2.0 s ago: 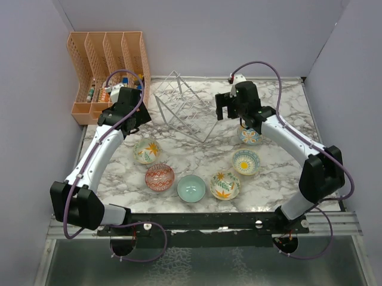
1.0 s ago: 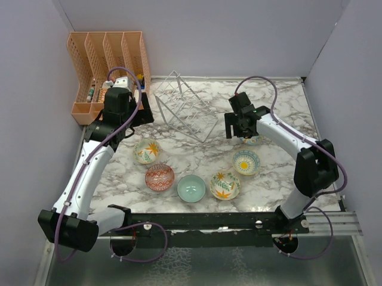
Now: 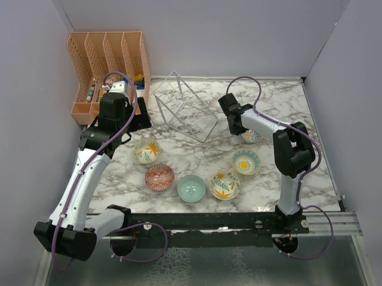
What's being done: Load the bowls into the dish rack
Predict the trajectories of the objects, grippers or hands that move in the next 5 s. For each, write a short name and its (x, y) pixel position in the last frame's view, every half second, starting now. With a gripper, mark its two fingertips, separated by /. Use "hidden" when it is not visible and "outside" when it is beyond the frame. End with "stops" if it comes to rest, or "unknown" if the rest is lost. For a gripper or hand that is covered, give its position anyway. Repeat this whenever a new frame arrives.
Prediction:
blue and orange floral bowl: (251, 133) (230, 115) (212, 117) (206, 114) (204, 114) (203, 116) (203, 118) stops
robot's right gripper: (240, 133)/(241, 133) (222, 108)/(223, 108) (210, 116)/(210, 116) (207, 108)/(207, 108) (206, 107)/(206, 108) (205, 109)/(205, 110) (204, 111)/(203, 115) (202, 115)/(202, 116) (200, 115)/(200, 115) (201, 117)/(201, 118) (200, 119)/(200, 120)

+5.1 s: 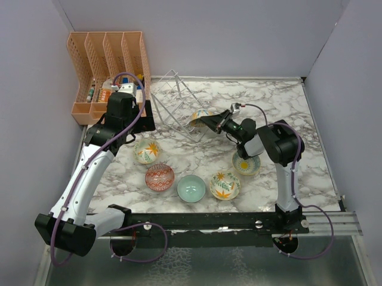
blue and orange floral bowl: (201, 118) (202, 120) (204, 123) (204, 123) (204, 123) (204, 123) (209, 126) (213, 124) (229, 127) (235, 127) (236, 129)
robot's right gripper: (200, 119)/(200, 119) (200, 115)/(200, 116) (204, 109)/(208, 113) (212, 114)/(222, 120) (216, 122)/(228, 120) (210, 120)/(220, 117) (211, 117)/(216, 115) (219, 123)/(220, 122) (239, 125)/(240, 125) (239, 129)/(250, 130) (229, 118)/(241, 116)

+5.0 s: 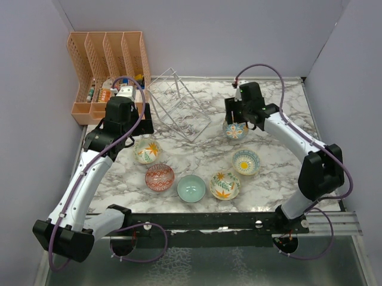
blue and orange floral bowl: (236, 129) (236, 129) (236, 129) (228, 123) (207, 110) (198, 109) (192, 112) (195, 117) (195, 120) hidden (209, 136)
robot's left gripper: (127, 125)/(151, 123) (127, 125)/(150, 123) (126, 126)/(150, 124) (126, 126)/(150, 124) (127, 125)/(151, 123) (130, 124)/(154, 123) (134, 127)/(158, 127) (137, 128)/(161, 130) (137, 127)/(161, 130) stops
robot's right gripper: (228, 118)/(240, 116) (218, 133)/(228, 129) (225, 136)/(232, 133) (224, 130)/(226, 130) (204, 105)/(205, 105) (198, 101)/(198, 101) (196, 107)/(196, 107) (197, 111)/(197, 112) (197, 111)/(197, 114) (195, 111)/(195, 113) (199, 101)/(205, 107)

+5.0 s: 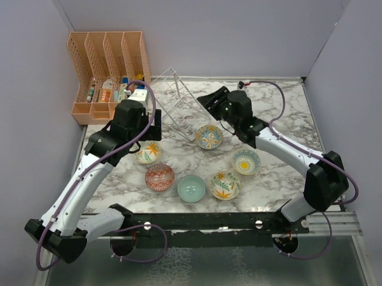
pale teal bowl: (191, 188) (191, 188) (191, 188) (191, 188) (192, 187) (193, 171) (191, 134) (188, 114) (192, 111) (195, 109) (194, 113)
robot's left gripper: (135, 127)/(159, 129) (123, 113)/(150, 112) (113, 118)/(141, 115) (111, 125)/(139, 122) (108, 128)/(136, 125) (107, 128)/(135, 125) (108, 124)/(137, 122) (109, 123)/(137, 120) (113, 122)/(141, 121) stops
robot's right gripper: (199, 99)/(204, 105) (192, 148)/(204, 146) (178, 193)/(188, 184) (179, 203)/(187, 194) (185, 195)/(186, 194) (178, 184)/(180, 183) (178, 130)/(179, 131) (187, 104)/(188, 104) (191, 103)/(192, 103) (193, 104)/(194, 104) (193, 106)/(193, 107)

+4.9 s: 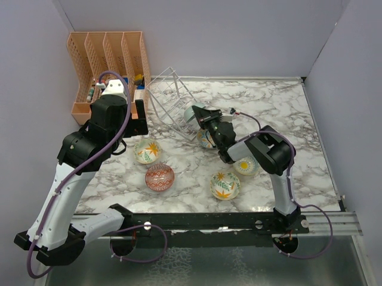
robot's left gripper: (116, 122)/(144, 120) (117, 122)/(144, 121) (119, 121)/(146, 120) (120, 122)/(147, 121) (122, 122)/(149, 121) (125, 121)/(151, 119) (126, 119)/(152, 118) (126, 118)/(153, 117) (122, 116)/(149, 114) (108, 117)/(137, 111) (97, 128)/(126, 120)
robot's right gripper: (194, 106)/(194, 107) (193, 107)/(193, 107) (191, 99)/(191, 100) (195, 108)/(195, 109) (196, 107)/(196, 109) (198, 108)/(198, 113) (203, 107)/(203, 115) (207, 105)/(209, 113) (205, 111)/(217, 117) (166, 167)/(177, 158) (148, 198)/(154, 186)

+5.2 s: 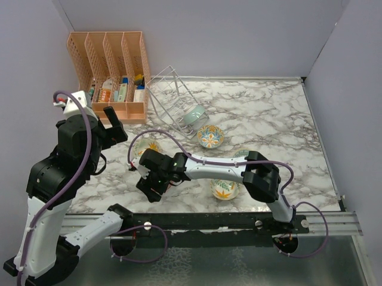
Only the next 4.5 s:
red patterned bowl with blue zigzag outside: (159, 177) (159, 177) hidden (170, 138) (175, 100) (183, 93) (187, 96) (187, 101) (187, 105) (188, 108)
robot's left gripper: (93, 131)/(122, 123) (88, 132)/(117, 123) (86, 130)/(116, 122) (86, 121)/(117, 114) (88, 117)/(120, 111) (94, 114)/(125, 110) (98, 113)/(128, 110) stops
robot's right gripper: (150, 201)/(155, 190) (155, 195)/(159, 188) (159, 185)/(159, 184) (166, 127)/(167, 127) (173, 93)/(173, 94) (183, 85)/(183, 86) (189, 93)/(189, 93) (189, 96)/(189, 96) (190, 98)/(189, 100) (190, 101)/(190, 105)

